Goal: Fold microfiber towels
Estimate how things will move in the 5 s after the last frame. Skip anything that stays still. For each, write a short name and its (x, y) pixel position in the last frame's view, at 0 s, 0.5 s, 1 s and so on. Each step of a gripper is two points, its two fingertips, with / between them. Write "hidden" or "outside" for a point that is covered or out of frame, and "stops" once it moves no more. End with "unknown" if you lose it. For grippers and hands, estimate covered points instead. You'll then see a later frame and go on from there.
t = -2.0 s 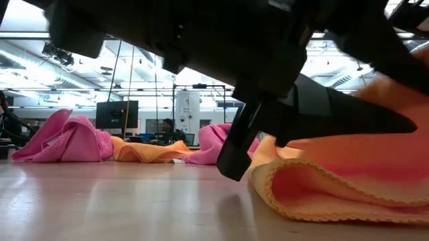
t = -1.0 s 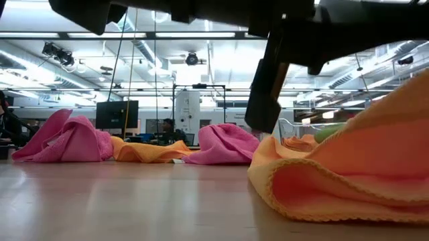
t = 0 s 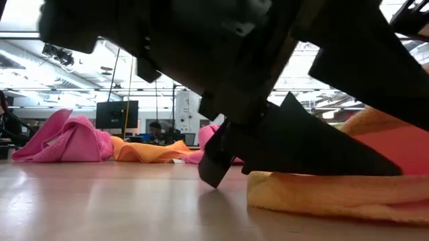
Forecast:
orange microfiber towel: (359, 177) (357, 176) (355, 174) (354, 173) (358, 164) (352, 166) (341, 176) (328, 186) (325, 186) stops
robot's left gripper: (409, 175)/outside outside outside outside outside (346, 111)/(348, 109) (293, 120)/(294, 119) (235, 168)/(236, 167) (204, 185)/(225, 169) (268, 103)/(298, 61) (268, 154)/(285, 144)
robot's right gripper: outside outside outside outside outside outside outside outside outside/(428, 86) (345, 99)/(332, 103) (316, 112)/(311, 115)

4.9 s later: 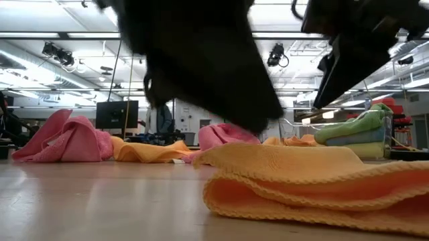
robot's left gripper: (266, 125)/(283, 110) (244, 182)/(255, 179) (247, 180)/(257, 177) (248, 179)/(255, 177) (249, 178)/(255, 176) (249, 178)/(254, 177) (250, 178)/(254, 177) (248, 179)/(253, 177) (246, 176)/(251, 174) (250, 127)/(254, 122) (242, 118)/(184, 133)
robot's right gripper: (321, 105)/(316, 108) (286, 134)/(283, 132) (277, 138)/(272, 137) (281, 146)/(276, 145) (282, 144)/(280, 144) (266, 133)/(266, 133) (268, 135)/(268, 135) (260, 135)/(259, 135) (269, 117)/(269, 119) (308, 42)/(298, 58) (357, 35)/(343, 58)

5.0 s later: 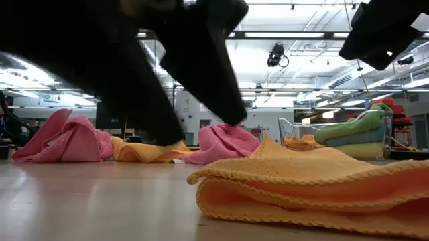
orange microfiber towel: (318, 187) (320, 189) (322, 190) (342, 167) (339, 154) (334, 156) (332, 154) (333, 148) (331, 147) (324, 150) (316, 152)
robot's left gripper: (242, 118)/(184, 133) (247, 180)/(196, 220) (224, 212)/(211, 222) (251, 153)/(250, 153) (262, 120)/(262, 119) (272, 115)/(274, 112) (269, 120)/(270, 118) (268, 123)/(269, 122) (267, 125)/(269, 122) (253, 128)/(264, 109) (252, 96)/(258, 76)
robot's right gripper: (357, 35)/(343, 58) (347, 29)/(336, 54) outside/(354, 30) outside/(371, 21) outside/(379, 49) outside/(363, 111) outside/(382, 147) (425, 145)/(376, 137) (364, 131)/(351, 131) (355, 144)/(354, 144) (337, 143)/(337, 143)

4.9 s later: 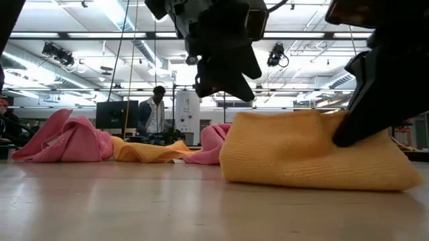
orange microfiber towel: (316, 152) (316, 154) (316, 157) (317, 158) (319, 159) (324, 159) (326, 160) (328, 161) (332, 162) (335, 162) (335, 163)
robot's left gripper: (251, 99)/(258, 76) (251, 92)/(253, 77) (251, 91)/(253, 78) (250, 90)/(252, 78) (255, 89)/(257, 75) (270, 94)/(272, 85) (275, 150)/(277, 151) (280, 135)/(280, 135) (290, 109)/(290, 107) (284, 134)/(263, 150) (273, 162)/(261, 183)
robot's right gripper: (340, 142)/(340, 142) (336, 160)/(335, 159) (322, 139)/(321, 138) (330, 161)/(329, 159) (341, 159)/(330, 149) (326, 72)/(321, 82) (352, 128)/(339, 133) (356, 150)/(349, 152) (372, 171)/(365, 171) (369, 171)/(365, 171) (364, 167)/(362, 170)

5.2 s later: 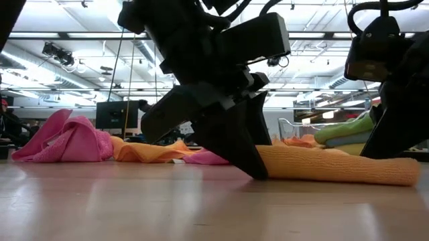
orange microfiber towel: (335, 164) (341, 148) (353, 132) (358, 129) (358, 133) (356, 139) (354, 146) (350, 158) (342, 161) (339, 159) (335, 158)
robot's left gripper: (272, 166)/(264, 182) (271, 165)/(270, 166) (303, 111)/(303, 108) (313, 100)/(314, 98) (310, 83)/(313, 65) (269, 88)/(266, 71) (257, 90)/(255, 81) (236, 113)/(235, 107) (234, 105)/(231, 99) (239, 93)/(238, 88) (256, 71)/(257, 65)
robot's right gripper: (364, 166)/(360, 168) (371, 102)/(356, 113) (347, 81)/(325, 96) (364, 146)/(339, 141) (380, 144)/(378, 144) outside (391, 131)/(388, 133) (418, 176)/(415, 178) (365, 171)/(360, 174) (350, 169)/(333, 183) (340, 166)/(323, 182)

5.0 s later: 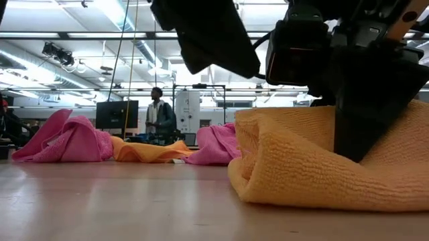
orange microfiber towel: (335, 158) (328, 157) (325, 157) (323, 154) (316, 154) (316, 155) (328, 159) (333, 160) (346, 156) (344, 117) (323, 88)
robot's left gripper: (256, 71)/(257, 65) (238, 38)/(238, 36) (268, 106)/(270, 103) (250, 130)/(252, 129) (228, 155)/(228, 154) (234, 148)/(235, 147) (240, 145)/(241, 143) (242, 133)/(244, 131) (226, 76)/(227, 74) (231, 69)/(232, 67) (236, 70)/(237, 69)
robot's right gripper: (340, 166)/(323, 182) (321, 164)/(307, 178) (320, 165)/(305, 178) (310, 126)/(289, 149) (284, 85)/(265, 107) (266, 108)/(258, 126) (280, 150)/(270, 162) (315, 188)/(300, 191) (316, 173)/(315, 173) (311, 99)/(310, 99) (308, 78)/(308, 78)

